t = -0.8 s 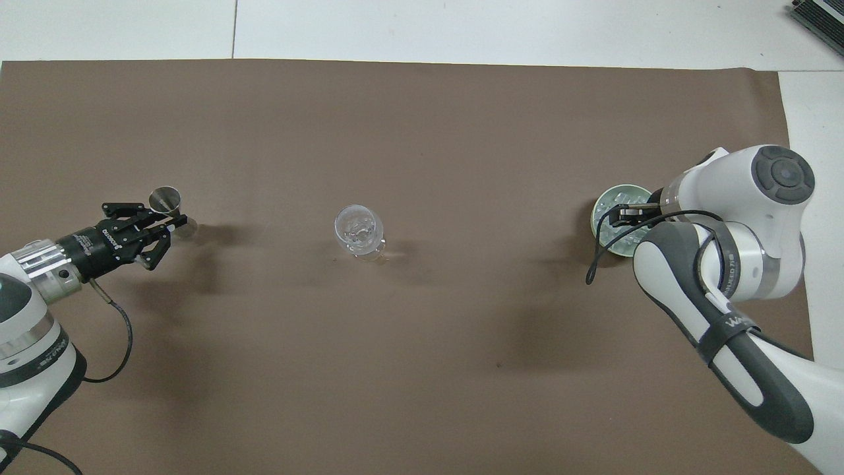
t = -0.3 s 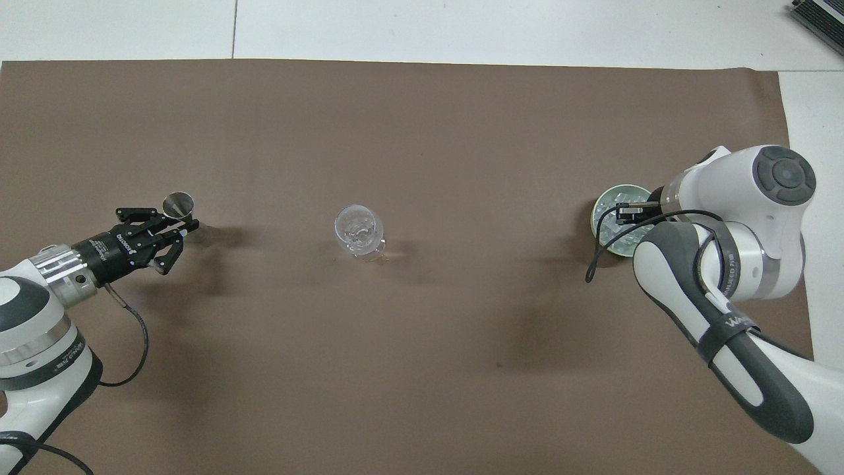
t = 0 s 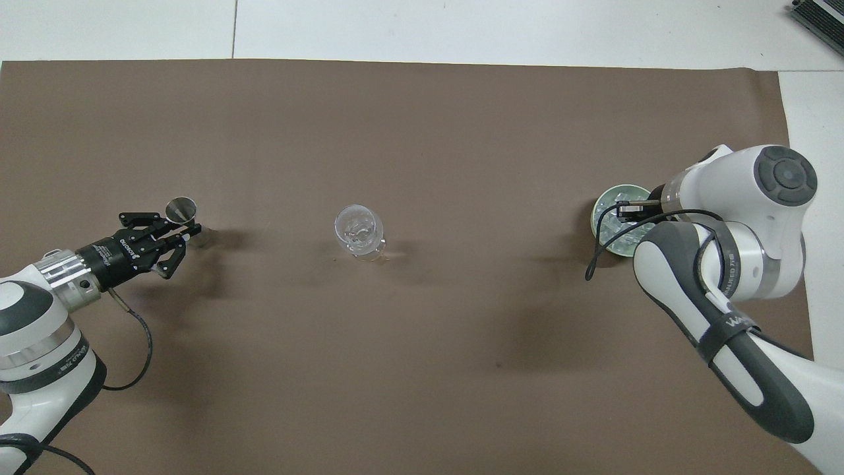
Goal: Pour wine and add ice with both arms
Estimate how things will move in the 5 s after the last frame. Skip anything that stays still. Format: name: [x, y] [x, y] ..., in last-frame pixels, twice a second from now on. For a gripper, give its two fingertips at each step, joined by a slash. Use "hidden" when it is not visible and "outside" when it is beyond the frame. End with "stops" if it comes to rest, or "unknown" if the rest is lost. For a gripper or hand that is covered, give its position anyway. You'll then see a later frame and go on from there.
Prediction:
clear ice cube: hidden hidden hidden hidden hidden hidden [557, 228] [439, 211] [370, 215] hidden hidden
robot's left gripper: [197, 216]/[204, 224] [199, 221]/[206, 229] [199, 222]/[206, 230] [198, 225]/[206, 235] [190, 220]/[210, 243] [175, 224]/[201, 262] [139, 238]/[155, 283] [80, 221]/[79, 274] [53, 208]/[30, 259] [51, 205]/[9, 249] [31, 202]/outside
robot's right gripper: [641, 214]/[627, 213] [670, 201]/[655, 199] [735, 228]/[716, 225] [754, 229]/[733, 226] [757, 222]/[736, 219] [654, 221]/[634, 217] [548, 227]/[532, 216] [458, 214]/[446, 199] [392, 223]/[379, 211] [368, 224]/[355, 213] [362, 219]/[349, 208]

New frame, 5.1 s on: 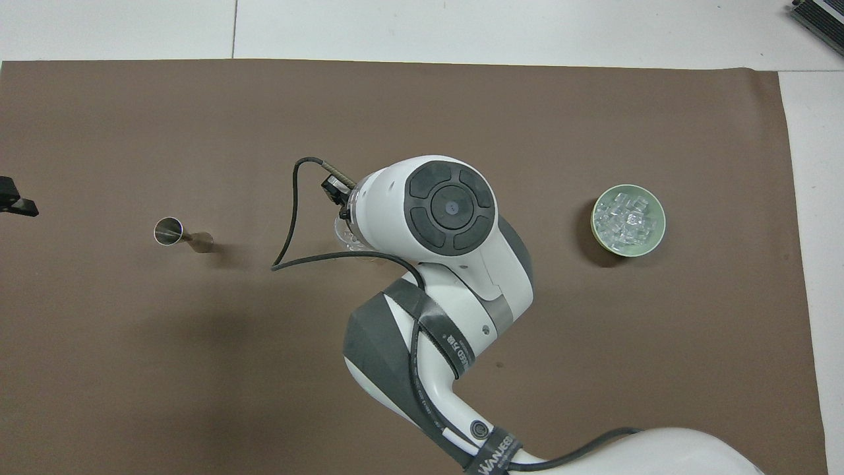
robot's left gripper: [38, 201]/outside [89, 213]/[17, 233] [91, 218]/[18, 230] [124, 222]/[52, 228] [131, 228]/[60, 232] [122, 231]/[52, 228] [106, 236]/[34, 234] [107, 236]/[36, 235] [100, 234]/[28, 232] stops
robot's right gripper: [362, 220]/[349, 209] [363, 229]/[350, 219] [362, 232]/[349, 222] [366, 235]/[347, 221] [377, 242]/[358, 228] [391, 237]/[369, 220] [465, 243]/[432, 221] [558, 246]/[511, 224] [689, 247]/[622, 233] [769, 238]/[691, 229] [797, 236]/[718, 227]

